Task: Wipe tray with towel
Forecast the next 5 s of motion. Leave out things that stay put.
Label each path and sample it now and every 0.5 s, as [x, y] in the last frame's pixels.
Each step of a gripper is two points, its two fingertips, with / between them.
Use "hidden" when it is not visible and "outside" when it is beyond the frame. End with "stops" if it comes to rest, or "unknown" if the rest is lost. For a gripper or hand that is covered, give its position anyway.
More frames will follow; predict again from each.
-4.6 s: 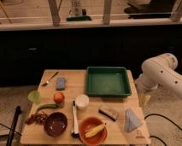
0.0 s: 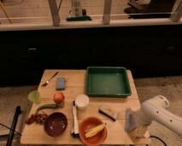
blue-grey towel: [132, 121] [132, 121] [132, 121] [132, 121] [131, 120] [131, 119] [131, 118] [131, 117] [131, 116] [131, 115] [128, 112]
robot's right gripper: [140, 135]/[133, 114] [141, 136]/[134, 115] [141, 136]/[134, 116] [140, 136]/[132, 116] [139, 133]/[132, 118] [136, 126]/[134, 122] [138, 125]/[138, 123] [141, 124]/[141, 122] [140, 120]/[139, 118] [137, 115]/[136, 113] [132, 109]/[131, 108]

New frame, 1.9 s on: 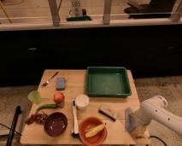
blue-grey towel: [131, 121] [131, 120] [131, 119] [131, 118] [131, 116] [131, 115] [129, 113] [124, 109] [122, 107] [120, 104] [118, 102]
robot's right gripper: [139, 134]/[131, 116] [137, 128]/[134, 121] [137, 125]/[137, 124] [141, 124]/[140, 122] [140, 121]/[140, 120] [138, 116]/[137, 115] [133, 111]/[132, 109] [128, 105]/[128, 104] [124, 100]/[123, 99] [119, 94]/[118, 93] [116, 90]/[115, 88]

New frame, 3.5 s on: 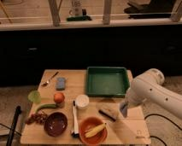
blue-grey towel: [124, 109] [122, 107] [120, 104] [118, 102] [116, 100] [114, 98] [112, 95] [110, 93] [108, 91] [106, 89] [104, 86]
robot's right gripper: [128, 105]/[128, 104] [124, 100]/[123, 99] [119, 94]/[118, 93] [116, 90]/[115, 88] [114, 87]/[113, 85] [111, 85]/[111, 84] [109, 84]/[109, 83] [108, 84]/[108, 83] [107, 84]/[107, 83] stops

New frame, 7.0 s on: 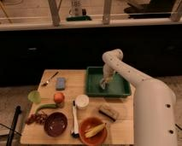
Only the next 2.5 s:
blue-grey towel: [103, 84] [103, 87] [106, 86] [110, 85] [106, 85] [102, 88]
robot's right gripper: [106, 82]/[106, 81] [105, 86]/[104, 85] [113, 88]/[113, 87] [115, 83]/[115, 83] [108, 83]/[108, 82] [103, 87]/[102, 87]

